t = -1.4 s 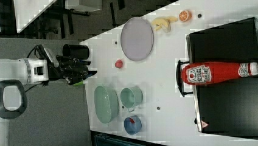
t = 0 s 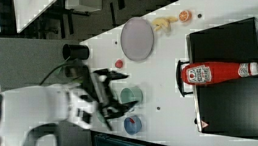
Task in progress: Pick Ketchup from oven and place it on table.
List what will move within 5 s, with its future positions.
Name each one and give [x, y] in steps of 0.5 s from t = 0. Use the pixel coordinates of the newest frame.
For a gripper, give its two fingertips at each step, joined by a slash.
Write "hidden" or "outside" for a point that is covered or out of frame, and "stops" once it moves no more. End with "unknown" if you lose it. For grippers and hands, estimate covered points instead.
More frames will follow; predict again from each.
red ketchup bottle: [216, 73] [216, 74] [211, 72] [189, 65] [167, 57] [110, 56] [121, 65] [141, 76] [161, 86] [166, 89] [166, 89]
black robot gripper: [129, 76]/[138, 102] [167, 70]/[173, 95] [192, 64]/[196, 88] [172, 59]/[178, 84] [152, 54]/[159, 79] [101, 57]/[113, 73] [110, 64]/[121, 78] [127, 71]/[137, 84] [145, 78]/[153, 91] [120, 69]/[128, 83] [96, 67]/[104, 82]

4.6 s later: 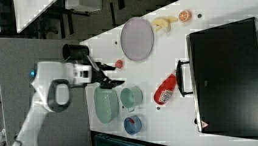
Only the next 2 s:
black robot gripper: [116, 68]/[125, 82] [93, 67]/[101, 82] [84, 67]/[92, 82] [84, 68]/[93, 83] [85, 69]/[94, 83]

